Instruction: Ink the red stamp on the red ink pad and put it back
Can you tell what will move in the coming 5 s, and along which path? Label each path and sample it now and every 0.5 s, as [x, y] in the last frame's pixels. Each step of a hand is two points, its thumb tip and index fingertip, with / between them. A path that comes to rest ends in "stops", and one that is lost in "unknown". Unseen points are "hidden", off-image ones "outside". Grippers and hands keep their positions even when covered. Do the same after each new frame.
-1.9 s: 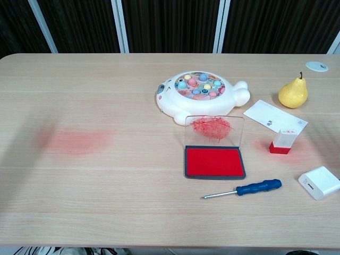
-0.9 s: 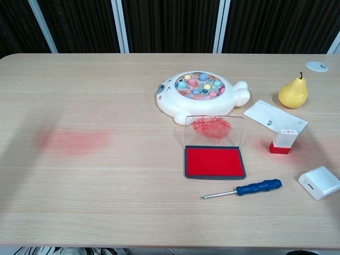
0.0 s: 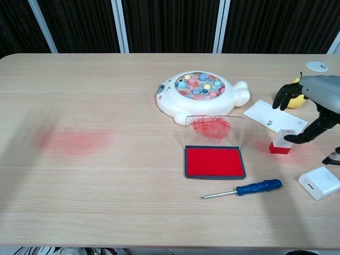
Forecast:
white and red stamp: [283, 142] [283, 142] [283, 142] [284, 142] [285, 143] [285, 145] [285, 145] [283, 141] [277, 137] [250, 142] [227, 149]
robot hand: [285, 138]/[274, 107] [279, 141]/[272, 121] [281, 144]/[276, 131] [285, 147]/[281, 134] [287, 147]/[284, 134] [286, 149]/[282, 135] [284, 148]/[279, 137] [280, 145]/[276, 133] [273, 141]/[270, 130] [247, 147]/[242, 135] [224, 154]/[220, 142]

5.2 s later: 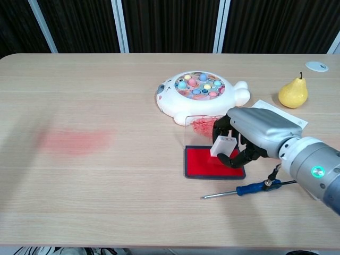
white and red stamp: [222, 151] [215, 156] [213, 156] [214, 152] [211, 154] [211, 154] [211, 155] [211, 156] [234, 132] [274, 125] [286, 133]
robot hand: [218, 155]/[215, 143] [212, 159]/[209, 147] [210, 160]/[208, 147] [210, 156]/[208, 143] [208, 159]/[206, 146] [208, 159]/[206, 146] [208, 158]/[206, 146] [208, 160]/[206, 147] [231, 137]/[228, 123] [270, 130]/[267, 118] [283, 137]/[281, 126]

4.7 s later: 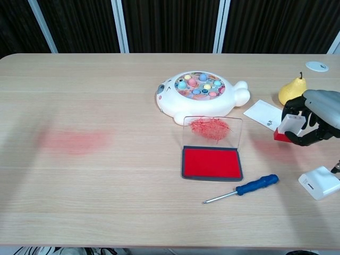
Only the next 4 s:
white and red stamp: [290, 129] [284, 135] [284, 139] [285, 141] [286, 143] stops
robot hand: [286, 133]/[283, 121] [281, 140]/[279, 129] [280, 143]/[278, 132] [282, 146]/[279, 134] [282, 148]/[280, 135] [283, 149]/[280, 137] [283, 149]/[280, 137] [285, 155]/[280, 138] [290, 155]/[279, 124]

